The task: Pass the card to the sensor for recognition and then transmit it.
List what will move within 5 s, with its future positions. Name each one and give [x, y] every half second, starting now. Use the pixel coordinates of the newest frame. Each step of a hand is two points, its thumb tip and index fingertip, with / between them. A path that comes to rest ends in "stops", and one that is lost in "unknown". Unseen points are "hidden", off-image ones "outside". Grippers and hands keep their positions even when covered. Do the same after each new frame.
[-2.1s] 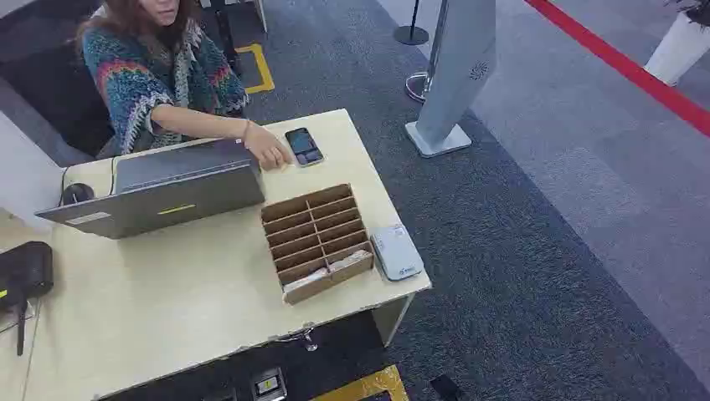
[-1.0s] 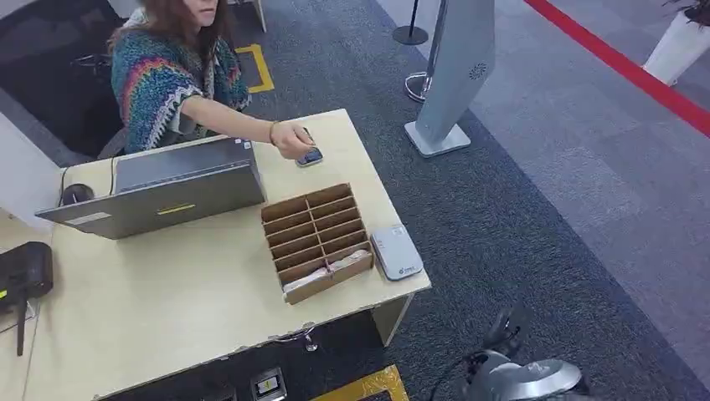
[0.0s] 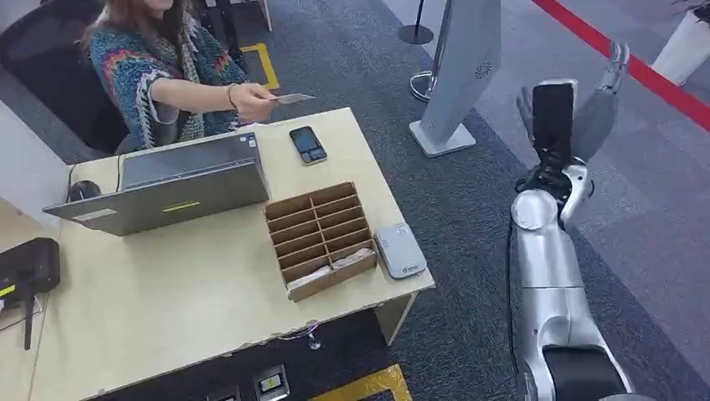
pale yellow printed card: [292, 99] [328, 117] [322, 129] [316, 127] [322, 118] [337, 123] [384, 161] [422, 207] [419, 238] [408, 240] [399, 235]
human hand on the left: [275, 96]/[273, 104] [315, 117]/[310, 124] [312, 126]/[306, 135] [307, 126]/[302, 134] [306, 98]/[306, 107] [278, 43]/[285, 51] [189, 3]/[200, 3] [189, 7]/[199, 9] [189, 6]/[200, 8] [186, 4]/[186, 3] [184, 3]/[175, 0]
right robot hand: [522, 91]/[616, 42] [415, 80]/[438, 2] [341, 111]/[343, 44] [312, 125]/[314, 86] [320, 116]/[326, 101] [339, 119]/[341, 107] [384, 159]/[387, 147] [422, 205]/[427, 192] [419, 237]/[424, 223] [409, 242]/[413, 228] [401, 239]/[404, 226]

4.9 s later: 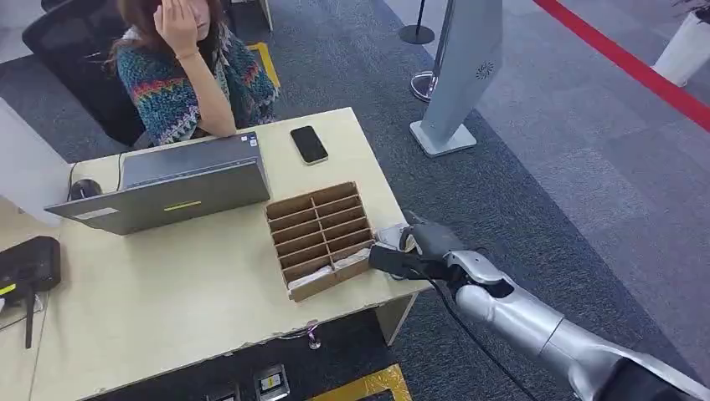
pale yellow printed card: [399, 241] [399, 208] [399, 175] [349, 125] [311, 103] [302, 114] [304, 150] [290, 163] stops
human hand on the left: [184, 3]/[175, 0] [183, 3]/[174, 0] [182, 2]/[172, 0] [277, 54]/[282, 43] [302, 96]/[302, 102] [298, 120]/[295, 133] [295, 143]/[300, 155] [280, 70]/[290, 65] [193, 4]/[203, 1] [179, 6]/[174, 0] [175, 7]/[165, 0]
right robot hand: [402, 246]/[404, 233] [400, 211]/[404, 197] [399, 176]/[404, 162] [349, 125]/[348, 110] [311, 104]/[308, 88] [305, 114]/[304, 95] [297, 113]/[309, 61] [298, 120]/[314, 37] [337, 227]/[347, 151] [347, 263]/[348, 199] [350, 284]/[344, 223]

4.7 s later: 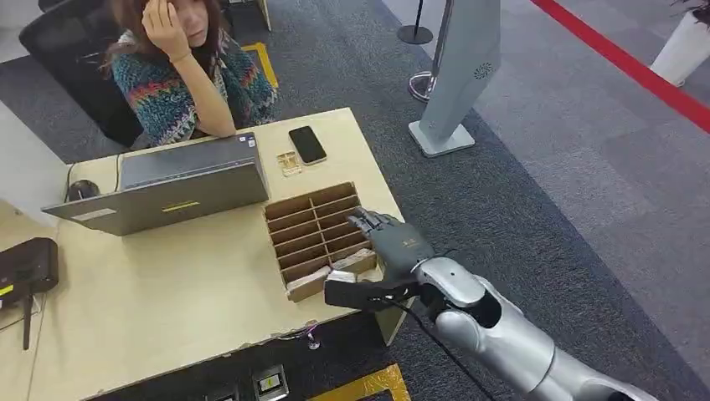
dark gold patterned card: [354, 260] [354, 260] [354, 260] [354, 260] [354, 262] [355, 271] [357, 279] [360, 267] [359, 223] [342, 154] [301, 90]
brown slotted card organizer: [322, 240] [322, 240] [322, 240] [322, 240] [322, 242] [325, 252] [328, 260] stops
human hand on the left: [173, 7]/[163, 0] [176, 7]/[166, 0] [176, 8]/[166, 1] [169, 10]/[158, 2] [166, 9]/[155, 2] [159, 14]/[148, 11] [157, 19]/[146, 18] [162, 20]/[149, 20] [170, 19]/[160, 16] [228, 31]/[224, 25] [299, 94]/[300, 103]
right robot hand: [351, 278]/[348, 218] [350, 288]/[341, 227] [350, 294]/[336, 233] [351, 291]/[339, 231] [352, 290]/[342, 237] [355, 285]/[349, 254] [358, 284]/[356, 265] [361, 270]/[359, 253] [360, 224]/[355, 208] [343, 154]/[336, 141] [302, 92]/[297, 75]

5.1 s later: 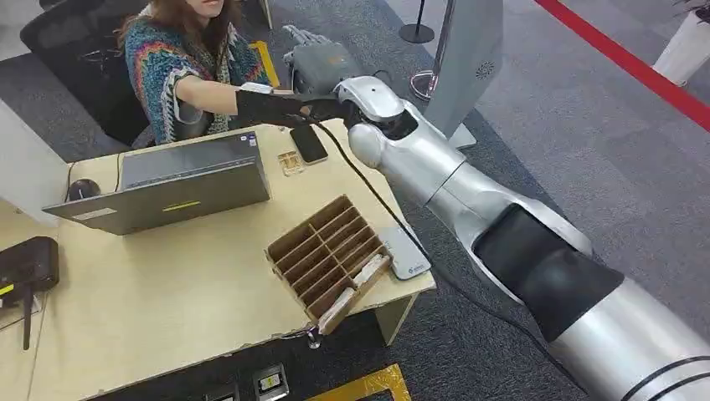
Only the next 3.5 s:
dark gold patterned card: [295, 86] hidden [281, 164] stops
human hand on the left: [294, 92]/[295, 101] [288, 123]/[284, 140] [280, 153]/[275, 162] [257, 101]/[263, 112] [230, 115]/[234, 124] [196, 134]/[184, 151] [203, 135]/[194, 153] [209, 136]/[202, 155]
right robot hand: [296, 91]/[292, 72] [297, 114]/[292, 91] [317, 89]/[322, 16] [489, 33]/[530, 0] [627, 102]/[706, 53] [643, 210]/[708, 194] [606, 309]/[655, 298] [577, 388]/[611, 382]

